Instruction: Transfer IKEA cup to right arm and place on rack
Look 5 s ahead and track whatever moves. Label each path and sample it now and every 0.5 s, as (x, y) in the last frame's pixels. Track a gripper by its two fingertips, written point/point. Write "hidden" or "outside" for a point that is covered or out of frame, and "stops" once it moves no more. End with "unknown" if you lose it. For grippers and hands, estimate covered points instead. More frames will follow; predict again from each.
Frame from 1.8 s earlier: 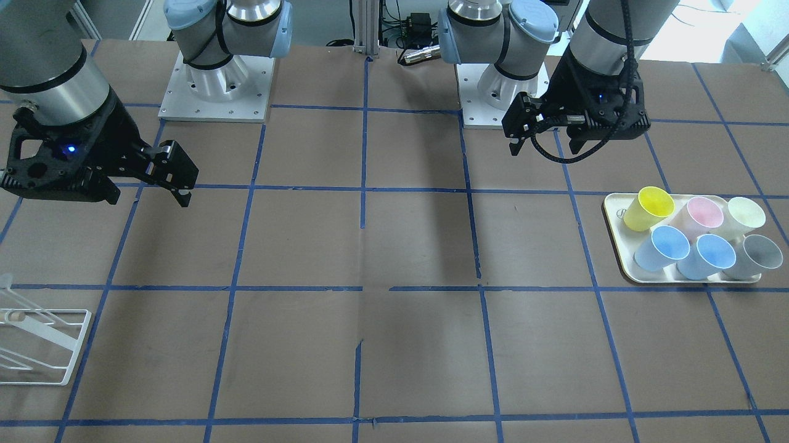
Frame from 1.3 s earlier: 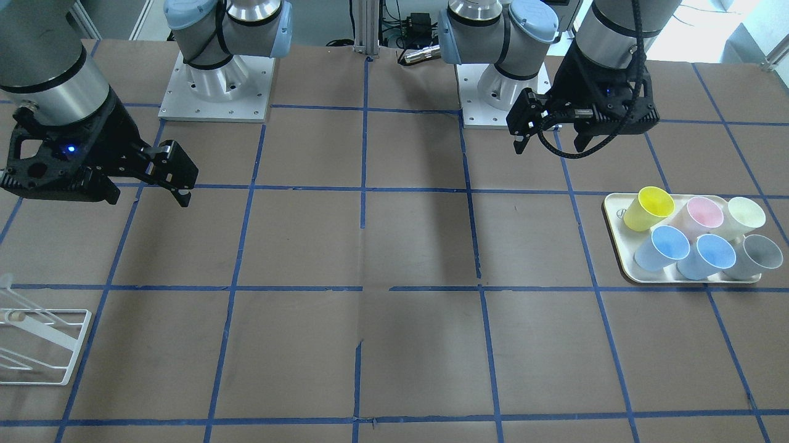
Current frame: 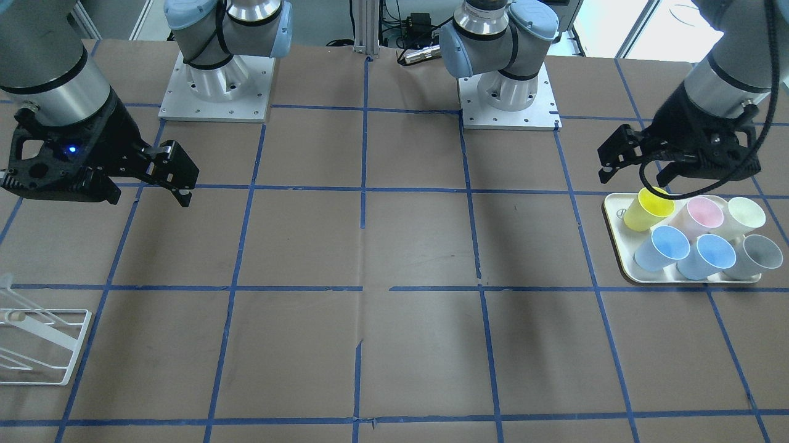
light blue cup: (661, 249) (661, 249) (661, 249) (661, 249) (661, 249) (661, 249) (661, 249) (660, 252) (660, 256) (654, 256) (621, 252)
robot's left gripper: (654, 182)/(602, 179) (712, 213)/(661, 197) (736, 237)/(691, 215) (731, 264)/(689, 240) (719, 281)/(678, 255) (713, 284)/(675, 254) (710, 283)/(674, 252) (700, 283)/(670, 255) (680, 272)/(676, 269) (678, 270)/(677, 269) (646, 263)/(645, 262)

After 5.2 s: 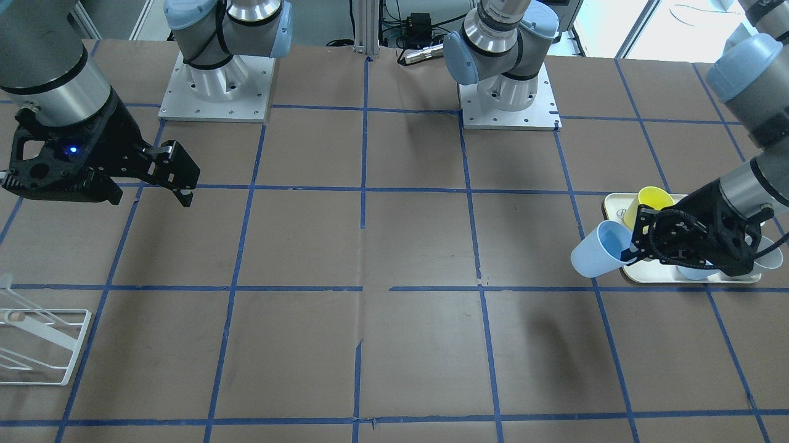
light blue cup: (602, 250) (503, 219) (404, 188) (329, 160) (282, 137) (278, 143) (274, 149) (270, 155) (266, 151) stops
robot's left gripper: (622, 260)/(621, 259) (522, 241)/(520, 240) (414, 201)/(413, 200) (340, 168)/(339, 167) (302, 143)/(302, 142) (297, 143)/(296, 143) (296, 152)/(296, 152) (290, 155)/(289, 156) (282, 149)/(282, 149) stops
robot's right gripper: (186, 202)/(121, 199) (182, 202)/(117, 200) (158, 201)/(99, 204) (138, 182)/(104, 198) (132, 152)/(125, 187) (162, 126)/(160, 176) (183, 113)/(192, 162) (202, 117)/(213, 166) (206, 125)/(217, 171) (218, 132)/(228, 173) (238, 124)/(245, 166)

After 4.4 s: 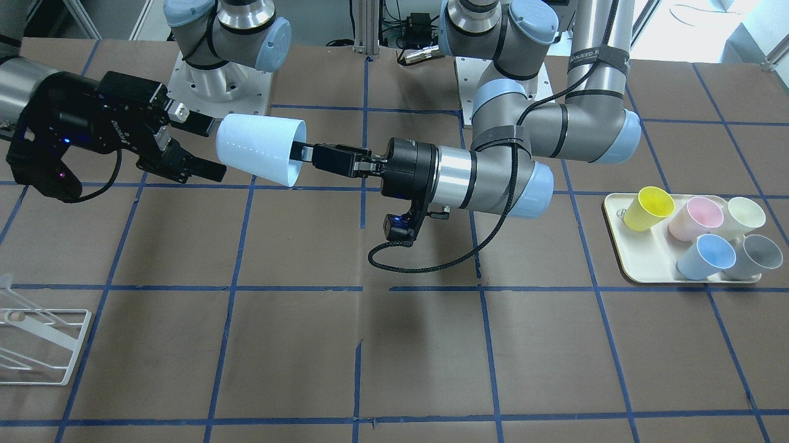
light blue cup: (263, 148) (263, 148) (263, 148) (263, 148) (263, 147) (262, 145) (259, 143) (256, 140) (183, 166) (77, 207) (27, 236)
robot's left gripper: (282, 149)/(281, 149) (281, 148)/(281, 149) (282, 149)/(282, 149) (282, 149)/(282, 149) (282, 148)/(282, 149) (283, 150)/(282, 151) (299, 141)/(289, 149) (332, 181)/(326, 201) (392, 244)/(393, 267) (428, 303)/(417, 316) (462, 312)/(425, 318)
robot's right gripper: (214, 131)/(225, 173) (231, 127)/(239, 169) (243, 123)/(250, 165) (243, 129)/(249, 165) (244, 132)/(248, 162) (241, 130)/(245, 161) (242, 130)/(246, 161) (238, 125)/(237, 156) (192, 148)/(168, 166) (81, 196)/(38, 198) outside

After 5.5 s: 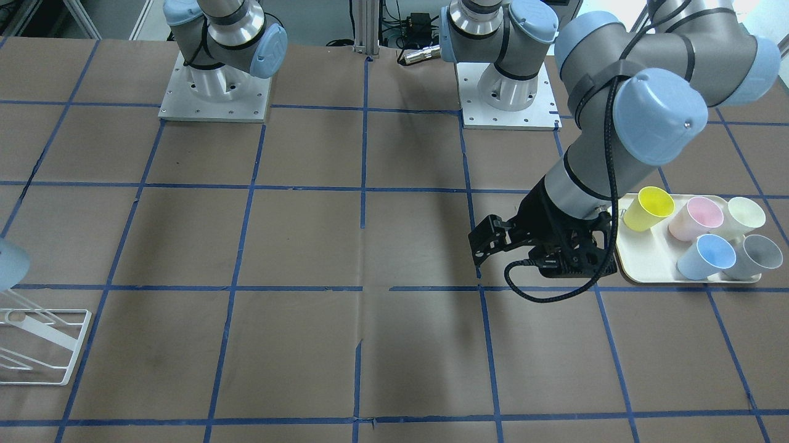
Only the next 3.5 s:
light blue cup: (1, 260) (12, 271) (24, 283) (27, 290) stops
robot's left gripper: (529, 261)/(478, 262) (563, 193)/(508, 195) (574, 166)/(519, 169) (569, 158)/(516, 160) (563, 154)/(510, 155) stops
robot's right gripper: outside outside (9, 295)/outside (8, 293)/outside outside (63, 181)/outside (180, 171)/(114, 168) (214, 171)/(149, 168)

